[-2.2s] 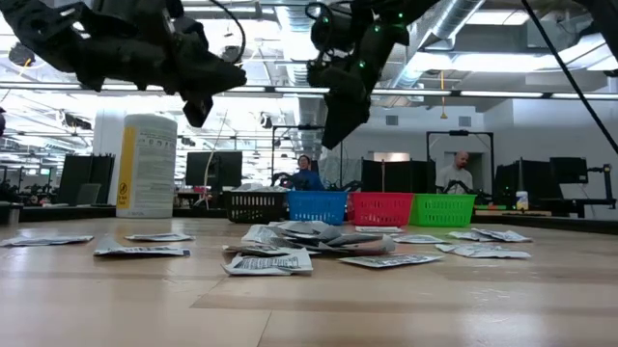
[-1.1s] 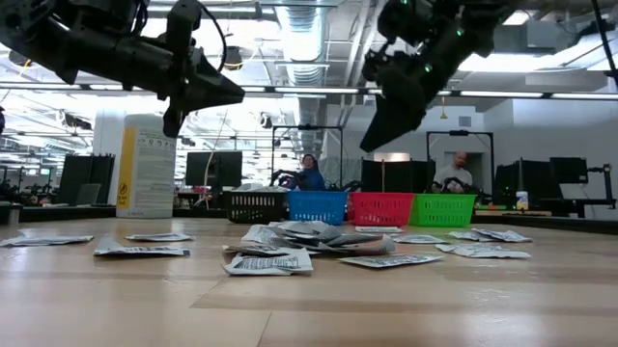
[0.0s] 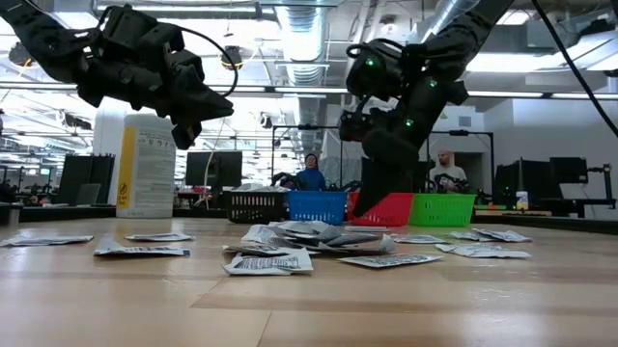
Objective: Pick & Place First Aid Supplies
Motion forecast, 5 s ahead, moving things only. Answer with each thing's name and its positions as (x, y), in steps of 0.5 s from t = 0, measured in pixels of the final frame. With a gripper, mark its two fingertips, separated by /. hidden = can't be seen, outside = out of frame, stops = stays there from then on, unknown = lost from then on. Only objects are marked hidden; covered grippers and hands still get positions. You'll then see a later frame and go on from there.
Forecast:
white first aid packet: (369, 229) (367, 229) (362, 229) (347, 232) stops
robot's right gripper: (353, 216)/(354, 216) (360, 246)/(358, 242) (361, 258)/(361, 256) (352, 233)/(352, 233) (317, 150)/(317, 150) (305, 121)/(305, 121) (313, 128)/(313, 128) (308, 125)/(314, 129) (314, 151)/(317, 153) (341, 173)/(339, 174) (339, 163)/(334, 165)

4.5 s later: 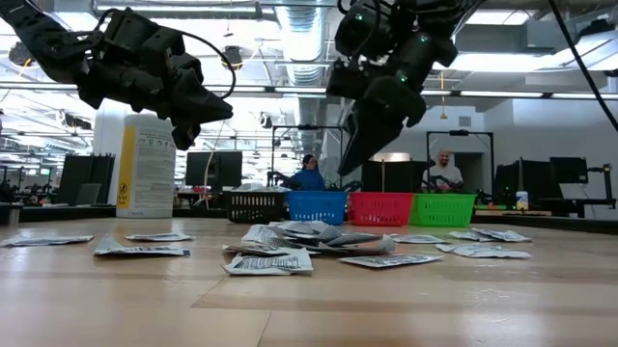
white first aid packet: (344, 232) (344, 232) (342, 223) (337, 201) (331, 179) (302, 113) (288, 88) stops
robot's left gripper: (231, 115)/(231, 110) (231, 115)/(231, 110) (231, 115)/(230, 111) (231, 115)/(230, 110) (231, 115)/(230, 110) (241, 88)/(240, 83) (244, 79)/(242, 63) (252, 91)/(253, 68) (270, 92)/(272, 67) (274, 100)/(276, 76) (276, 100)/(278, 85)
robot's right gripper: (341, 173)/(339, 174) (339, 163)/(334, 165) (358, 249)/(350, 248) (359, 267)/(354, 265) (354, 242)/(354, 242) (304, 117)/(304, 117) (288, 86)/(288, 86) (292, 91)/(292, 91) stops

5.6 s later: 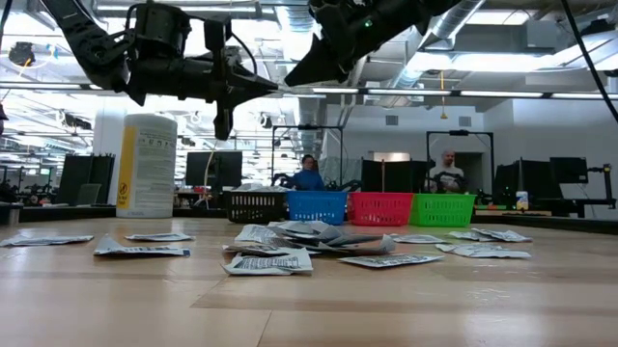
white first aid packet: (288, 90) (286, 95) (263, 133) (257, 173) (257, 182) (257, 188) stops
robot's left gripper: (277, 88)/(277, 88) (274, 92)/(275, 92) (256, 132)/(256, 131) (249, 173)/(249, 172) (255, 166)/(258, 162) (255, 165)/(261, 156) (261, 107)/(265, 101) (244, 97)/(245, 92) (246, 91)/(247, 82) (247, 84)/(248, 71) (196, 92)/(187, 71)
robot's right gripper: (286, 81)/(286, 82) (284, 79)/(288, 86) (294, 95)/(300, 102) (295, 97)/(301, 104) (296, 97)/(301, 104) (296, 97)/(301, 105) (290, 100)/(294, 107) (339, 130)/(343, 135) (406, 134)/(409, 140) (428, 159)/(430, 167) (386, 132)/(389, 143)

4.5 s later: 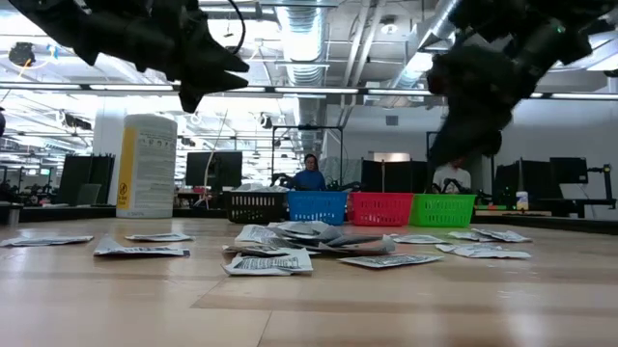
robot's left gripper: (247, 84)/(248, 71) (196, 92)/(187, 71) (185, 86)/(179, 63) (206, 98)/(201, 83) (223, 120)/(221, 109) (229, 128)/(227, 117) (202, 151)/(198, 141) (80, 190)/(54, 180) (61, 201)/(34, 197) (79, 209)/(31, 211) (80, 249)/(30, 260)
robot's right gripper: (428, 159)/(430, 167) (386, 132)/(389, 143) (350, 148)/(353, 157) (414, 172)/(414, 175) (434, 189)/(433, 189) (408, 174)/(409, 177) (390, 164)/(391, 167) (386, 165)/(388, 168) (380, 164)/(382, 167) (376, 161)/(378, 164) (373, 159)/(375, 162)

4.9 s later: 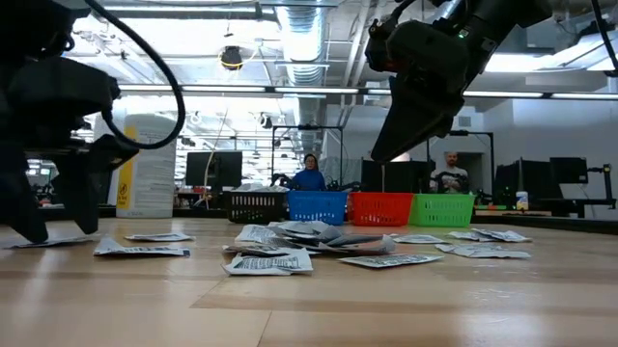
white first aid packet: (50, 241) (50, 233) (63, 229) (156, 191) (232, 138) (253, 109) (255, 105) (254, 107) (277, 121) stops
robot's left gripper: (81, 245)/(31, 257) (55, 257)/(26, 262) (54, 251)/(53, 251) (163, 190)/(163, 190) (242, 139)/(243, 139) (256, 111)/(256, 110) (256, 111)/(256, 111) (255, 113)/(255, 113) (276, 128)/(276, 128) stops
robot's right gripper: (374, 160)/(376, 162) (372, 158)/(375, 161) (370, 157)/(373, 160) (348, 143)/(351, 147) (285, 61)/(289, 68) (289, 77)/(294, 85) (292, 90)/(297, 98) (286, 76)/(297, 98) (284, 93)/(299, 116) (279, 112)/(293, 133) (284, 121)/(289, 129)

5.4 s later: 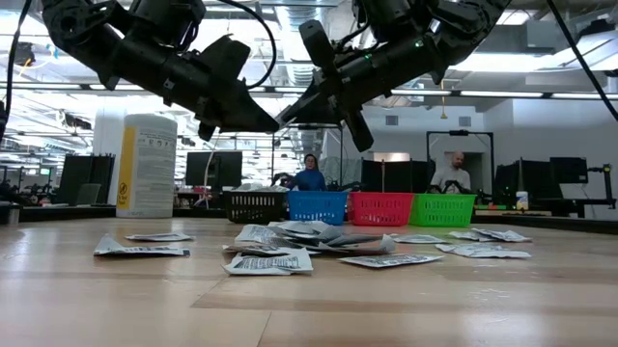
white first aid packet: (280, 121) (280, 122) (289, 126) (340, 103) (390, 103) (413, 124) (407, 140) (416, 162) (419, 164) (420, 166) hidden
robot's left gripper: (278, 128)/(278, 127) (277, 129)/(279, 126) (269, 142)/(275, 136) (256, 139)/(262, 133) (245, 110)/(251, 106) (224, 116)/(233, 114) (216, 119)/(225, 117) (214, 119)/(224, 118) (213, 126)/(222, 126) stops
robot's right gripper: (283, 118)/(283, 119) (283, 119)/(283, 119) (289, 125)/(289, 125) (334, 103)/(334, 103) (413, 85)/(413, 85) (412, 120)/(412, 120) (403, 137)/(403, 137) (411, 156)/(411, 156) (416, 162)/(416, 162) stops

